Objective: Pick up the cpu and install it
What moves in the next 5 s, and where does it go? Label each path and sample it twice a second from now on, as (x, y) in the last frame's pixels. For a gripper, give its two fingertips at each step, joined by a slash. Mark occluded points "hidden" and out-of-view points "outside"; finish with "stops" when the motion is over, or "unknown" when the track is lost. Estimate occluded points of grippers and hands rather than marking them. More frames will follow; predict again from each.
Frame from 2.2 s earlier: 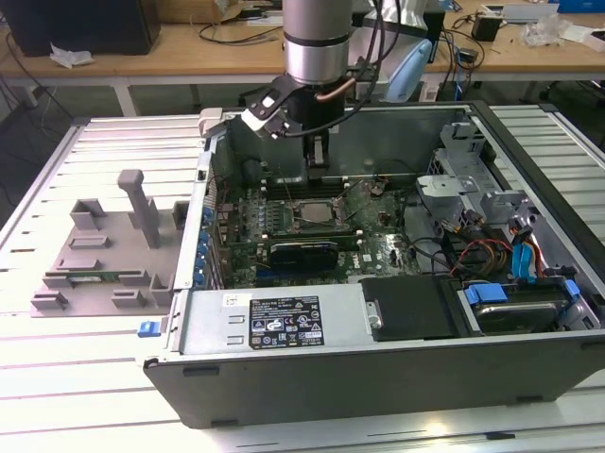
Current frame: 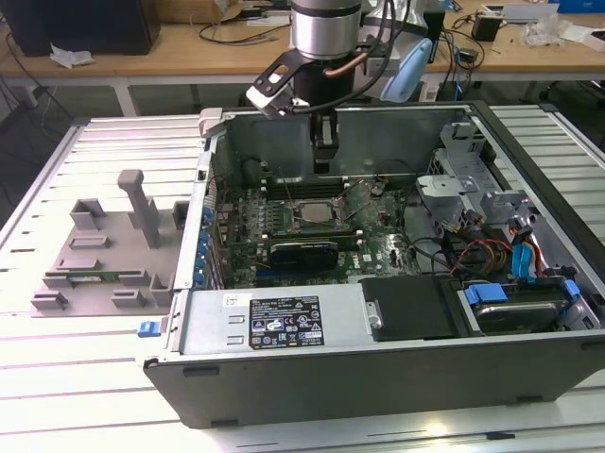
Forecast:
metal CPU socket retention frame: (354, 201) (354, 201) (354, 201) (354, 201) (354, 201) (354, 201) (354, 201) (354, 201) (351, 200) (345, 199) (340, 199)
gripper: (321, 173)/(321, 172) (346, 172)/(346, 172) (357, 172)/(357, 172) (371, 173)/(371, 172) (386, 175)/(386, 174) (385, 180)/(385, 180) (383, 187)/(383, 187) (379, 194)/(379, 194) (372, 193)/(372, 193) (360, 194)/(360, 193) (348, 194)/(348, 194)

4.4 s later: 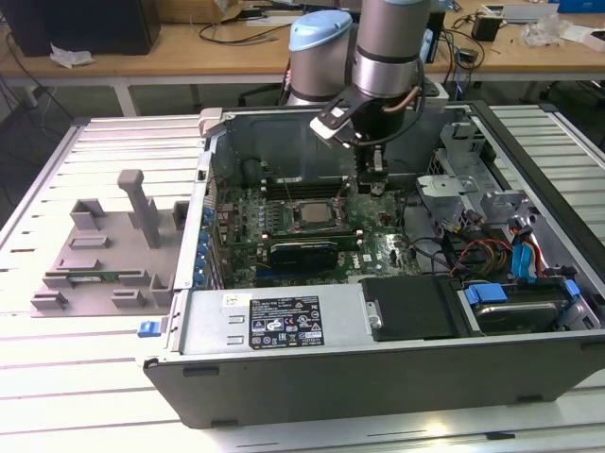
metal CPU socket retention frame: (346, 199) (341, 199) (336, 200) (331, 203) (327, 206) (322, 209) (318, 212) stops
gripper: (365, 193)/(365, 193) (349, 194)/(349, 194) (346, 194)/(346, 194) (345, 195)/(345, 194) (334, 196)/(334, 196) (325, 201)/(325, 201) (320, 203)/(320, 202) stops

